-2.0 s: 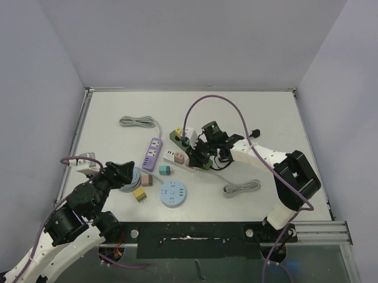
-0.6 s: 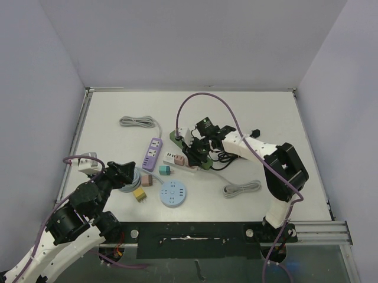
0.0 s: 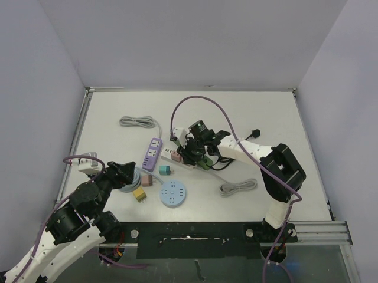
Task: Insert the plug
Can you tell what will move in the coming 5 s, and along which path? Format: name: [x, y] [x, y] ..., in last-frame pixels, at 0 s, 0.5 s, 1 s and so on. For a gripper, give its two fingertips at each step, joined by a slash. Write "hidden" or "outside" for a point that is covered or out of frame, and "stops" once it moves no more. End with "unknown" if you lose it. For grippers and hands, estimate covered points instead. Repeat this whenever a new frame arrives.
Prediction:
teal plug adapter: [165, 170] [165, 170] [165, 170] [165, 170] [165, 170] [170, 172] [175, 173] [180, 175] [182, 179] [184, 181] [181, 185]
robot's left gripper: [120, 165]/[134, 163] [121, 165]/[135, 163] [127, 167]/[143, 164] [126, 165]/[141, 162] [120, 162]/[135, 158] [121, 162]/[136, 159] [138, 160]/[152, 162] [172, 172]/[180, 179] [180, 178]/[183, 183] [184, 183]/[185, 186] [180, 184]/[180, 188]
robot's right gripper: [185, 163]/[187, 159] [184, 161]/[186, 157] [191, 163]/[198, 155] [171, 168]/[175, 160] [164, 173]/[167, 165] [162, 172]/[164, 168] [173, 167]/[174, 164] [183, 179]/[181, 175] [185, 183]/[183, 179] [186, 185]/[185, 182] [197, 179]/[198, 169]

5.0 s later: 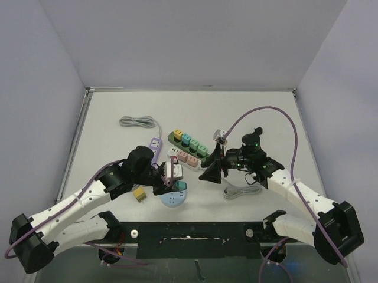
robot's left gripper: [179, 185]/[179, 189] [171, 184]/[171, 187] [171, 180]/[170, 183] [172, 182]/[172, 186] [173, 182]/[172, 186] [172, 184]/[172, 187] [175, 183]/[174, 186] [170, 161]/[170, 179] [149, 148]/[167, 153] [136, 186]/[151, 179] [132, 196]/[146, 186]
robot's right gripper: [199, 177]/[200, 168] [201, 174]/[205, 166] [202, 173]/[206, 165] [202, 172]/[207, 165] [203, 172]/[208, 164] [204, 171]/[210, 163] [205, 170]/[211, 162] [206, 169]/[213, 161] [204, 161]/[211, 155] [202, 160]/[208, 157] [202, 160]/[208, 158]

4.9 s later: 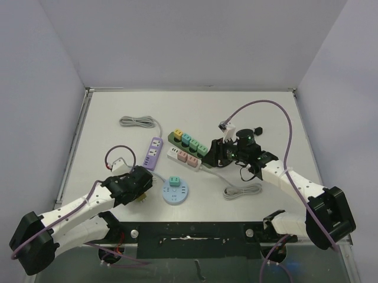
yellow plug adapter: [140, 195] [140, 195] [141, 193] hidden [162, 151] hidden hidden [179, 158] [182, 165] [184, 171] [183, 174]
robot's left gripper: [132, 195]/[146, 185] [136, 193]/[142, 189] [136, 191]/[142, 187] [141, 172]/[147, 168] [154, 148]/[159, 144] [160, 147]/[165, 143] [161, 148]/[169, 143] [160, 142]/[173, 147] [176, 161]/[181, 173] [181, 166]/[183, 173] [183, 171]/[185, 177]
robot's right gripper: [202, 160]/[208, 157] [201, 162]/[208, 159] [199, 164]/[206, 161] [186, 165]/[193, 160] [169, 157]/[176, 153] [164, 152]/[170, 150] [165, 149]/[168, 149] [181, 160]/[181, 157] [185, 170]/[185, 165] [186, 178]/[185, 174] [186, 179]/[185, 174]

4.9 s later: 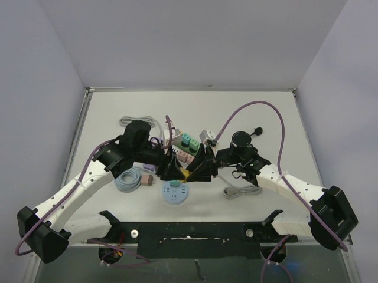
yellow plug adapter: [184, 174] [180, 174] [174, 178] [174, 190] [174, 194] [174, 193] [175, 193] hidden hidden hidden hidden
robot's left gripper: [183, 170]/[185, 177] [183, 176]/[184, 179] [171, 175]/[172, 179] [173, 191]/[173, 195] [172, 194]/[172, 197] [173, 192]/[173, 195] [174, 192]/[174, 196] [175, 192]/[175, 195] [176, 192]/[176, 195] [176, 192]/[175, 196] [174, 188]/[173, 203]
robot's right gripper: [186, 179]/[185, 174] [186, 179]/[184, 174] [194, 167]/[198, 157] [202, 162]/[208, 157] [204, 161]/[211, 156] [204, 161]/[211, 156] [205, 160]/[211, 156] stops

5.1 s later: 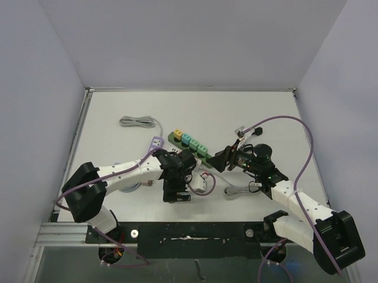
brownish pink plug adapter: [147, 180] [147, 180] [147, 180] [147, 180] [147, 180] hidden hidden [151, 160] [177, 157] stops
robot's left gripper: [174, 187]/[173, 202] [163, 154]/[173, 169] [113, 138]/[134, 143] [91, 140]/[111, 141] [98, 139]/[120, 139] [97, 140]/[119, 139] [96, 139]/[119, 139] [114, 139]/[136, 144] [143, 148]/[163, 153] [160, 152]/[173, 155] [170, 153]/[178, 156]
robot's right gripper: [207, 159]/[214, 155] [202, 153]/[210, 148] [161, 160]/[168, 152] [147, 181]/[154, 172] [146, 182]/[151, 175] [143, 185]/[150, 174] [145, 184]/[149, 177] [148, 165]/[154, 158] [172, 161]/[180, 155] [175, 162]/[182, 154] [174, 164]/[180, 156]

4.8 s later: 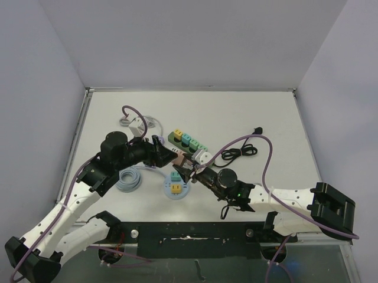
brownish pink plug adapter: [179, 159] [178, 158] [168, 153] [155, 148] [153, 147] [156, 145] hidden hidden hidden [160, 145] [160, 145]
robot's left gripper: [166, 151]/[176, 154] [175, 157]/[180, 159] [172, 156]/[175, 156] [150, 146]/[154, 146] [152, 145]/[155, 146] [154, 146]/[157, 146] [156, 148]/[159, 149] [160, 145]/[163, 146] [156, 148]/[164, 149] [141, 128]/[157, 128] [110, 138]/[128, 136]
robot's right gripper: [174, 163]/[181, 156] [172, 163]/[179, 155] [171, 165]/[180, 154] [183, 169]/[195, 158] [195, 165]/[208, 156] [197, 166]/[209, 158] [198, 165]/[210, 158] [199, 164]/[211, 156] [201, 164]/[214, 157] [214, 147]/[232, 146] [249, 139]/[272, 144]

